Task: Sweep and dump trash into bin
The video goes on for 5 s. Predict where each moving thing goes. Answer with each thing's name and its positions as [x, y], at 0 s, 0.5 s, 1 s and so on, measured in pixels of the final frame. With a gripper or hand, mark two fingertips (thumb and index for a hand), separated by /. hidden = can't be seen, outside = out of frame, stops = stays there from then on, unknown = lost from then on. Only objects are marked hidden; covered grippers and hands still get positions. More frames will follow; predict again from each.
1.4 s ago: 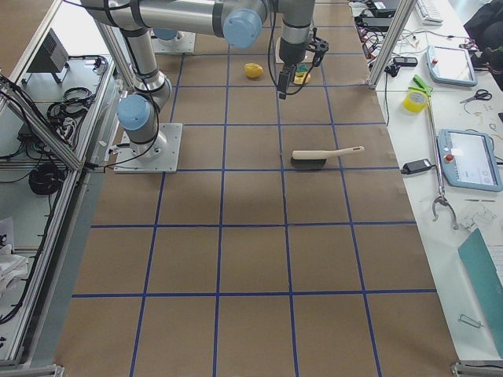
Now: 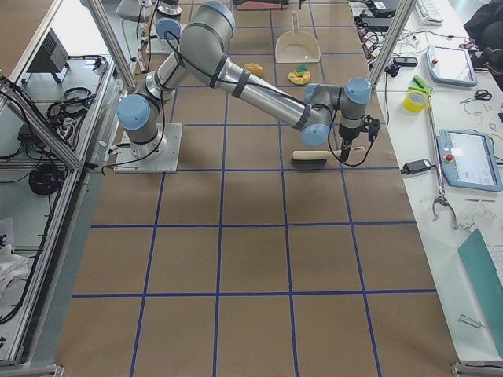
beige hand brush with black bristles: [319, 157] [319, 157] [319, 157] [319, 157] [319, 145] [318, 133] [317, 117] [312, 100] [307, 89] [303, 78] [303, 70]
robot's left gripper: [283, 13]/[300, 12] [288, 22]/[305, 21] [290, 27]/[306, 26] [295, 28]/[301, 27] [296, 25]/[302, 24] [295, 21]/[301, 21] [295, 21]/[301, 20] [296, 25]/[301, 25] stops
robot's right gripper: [346, 146]/[342, 163] [343, 150]/[340, 167] [346, 147]/[343, 163] [346, 150]/[344, 161] [344, 154]/[343, 159] [345, 140]/[345, 145] [342, 117]/[342, 122] [334, 97]/[334, 101] [327, 86]/[326, 91] [323, 81]/[322, 85] [325, 73]/[323, 77]

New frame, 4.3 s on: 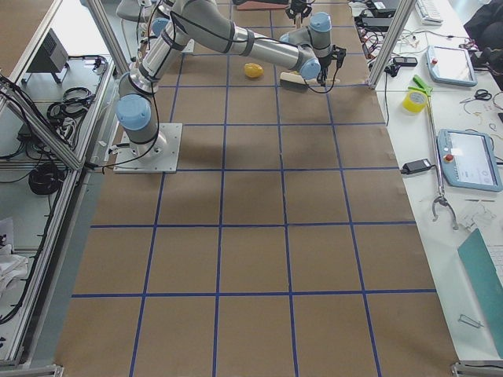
beige hand brush with black bristles: [303, 81] [303, 73] [303, 65] [302, 61] [300, 57] [288, 62] [266, 75] [256, 81] [254, 80] [254, 79] [256, 75]
beige dustpan: [298, 44] [298, 44] [298, 44] [298, 44] [297, 44] [291, 43] [279, 40] [267, 43] [263, 45] stops
robot's left gripper: [296, 26]/[301, 25] [296, 26]/[301, 25] [296, 26]/[301, 25] [296, 26]/[301, 25] [296, 25]/[301, 25] [293, 23]/[299, 22] [278, 24]/[284, 24] [266, 23]/[272, 23] [260, 26]/[265, 26] stops
robot's right gripper: [324, 83]/[323, 87] [323, 77]/[321, 81] [326, 65]/[323, 69] [318, 52]/[316, 56] [322, 56]/[319, 60] [311, 67]/[308, 70] [285, 83]/[282, 86] [274, 88]/[271, 91] [272, 90]/[269, 93] [272, 86]/[269, 89] [272, 83]/[269, 86]

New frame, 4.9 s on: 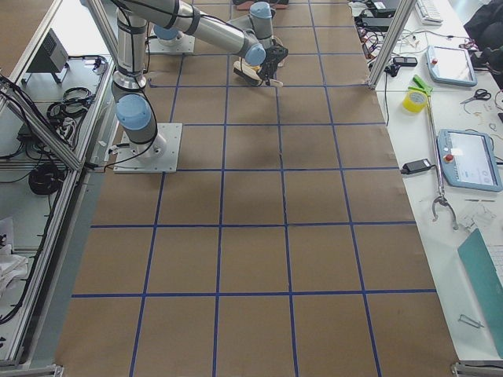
beige hand brush with black bristles: [254, 77] [262, 69] [267, 59] [269, 51] [264, 50] [263, 55] [273, 78] [283, 102] [290, 123] [300, 132] [310, 141]
beige dustpan: [262, 48] [262, 48] [262, 48] [262, 48] [263, 48] [265, 46] [271, 38] [277, 31] [283, 22] hidden hidden
yellow potato-shaped lump: [255, 68] hidden hidden [276, 49] [278, 50] [282, 48] [288, 41] [295, 33] [301, 24] hidden hidden
yellow croissant-shaped piece: hidden hidden hidden [270, 58] [272, 58] [274, 56] [277, 47] [280, 38] [284, 29] hidden hidden
robot's left gripper: [261, 29]/[266, 29] [261, 29]/[266, 29] [261, 29]/[266, 29] [261, 29]/[267, 29] [262, 29]/[268, 28] [263, 29]/[269, 28] [266, 30]/[272, 29] [272, 22]/[278, 21] [279, 7]/[285, 6] outside outside
robot's right gripper: [271, 83]/[268, 86] [279, 75]/[276, 78] [286, 67]/[282, 70] [283, 56]/[280, 59] [276, 53]/[272, 56] [278, 56]/[275, 59] [292, 68]/[289, 71] [308, 97]/[307, 101] [316, 130]/[315, 135] [332, 145]/[333, 150] [343, 143]/[344, 149]

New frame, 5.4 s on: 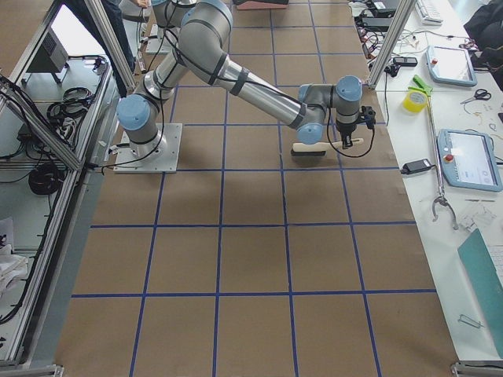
robot's right gripper: [344, 145]/[345, 150] [344, 148]/[346, 153] [343, 145]/[346, 155] [345, 134]/[347, 145] [339, 100]/[340, 110] [314, 57]/[315, 66] [301, 44]/[302, 55] [295, 43]/[296, 53] [291, 41]/[292, 56] [290, 43]/[290, 59] [290, 43]/[290, 60]

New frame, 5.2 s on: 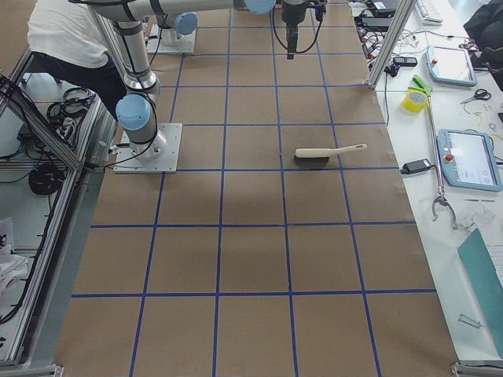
beige dustpan: hidden hidden hidden hidden [290, 16] [294, 24] [298, 33] [301, 40] stops
hand on the right: outside outside outside outside outside outside outside outside [55, 58]/[62, 65] [9, 90]/[15, 98] [3, 105]/[8, 112]
robot's left gripper: outside outside outside outside outside [295, 8]/[300, 8] [296, 21]/[302, 21] [299, 26]/[304, 26] [299, 26]/[305, 26] [298, 27]/[304, 26] [296, 22]/[308, 21]

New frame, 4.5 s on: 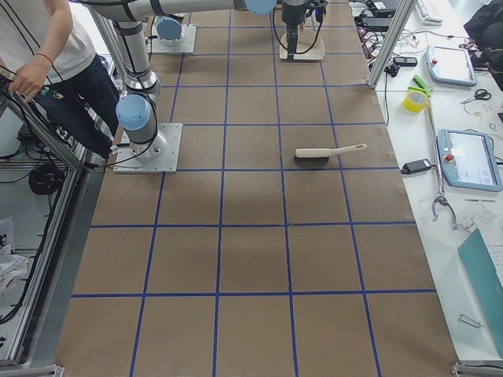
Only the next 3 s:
hand on the right: [9, 89]/[16, 97] [4, 104]/[9, 111] [5, 119]/[9, 126] [17, 134]/[22, 142] [16, 151]/[22, 161] outside outside
hand on the left: outside outside outside [16, 133]/[14, 142] [21, 152]/[17, 160] outside outside
robot's left gripper: [298, 27]/[304, 27] [296, 22]/[308, 21] [298, 9]/[314, 10] outside outside outside outside

